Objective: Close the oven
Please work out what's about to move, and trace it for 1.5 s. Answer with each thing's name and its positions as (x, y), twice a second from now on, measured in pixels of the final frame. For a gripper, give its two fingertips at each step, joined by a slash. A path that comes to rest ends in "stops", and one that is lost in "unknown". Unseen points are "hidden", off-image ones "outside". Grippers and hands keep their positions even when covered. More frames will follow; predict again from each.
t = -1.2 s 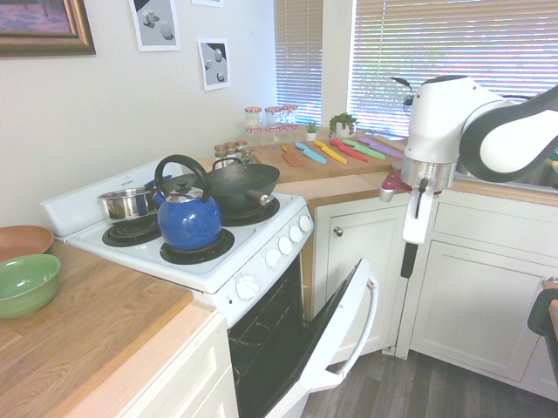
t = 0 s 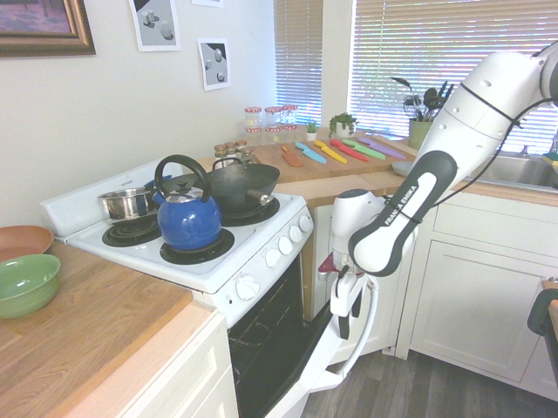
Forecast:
white oven door: (307, 355) (307, 355) (298, 363) (291, 369)
robot gripper: (344, 339)/(356, 317) (355, 339)/(365, 317) (335, 343)/(347, 320) (319, 346)/(332, 322)

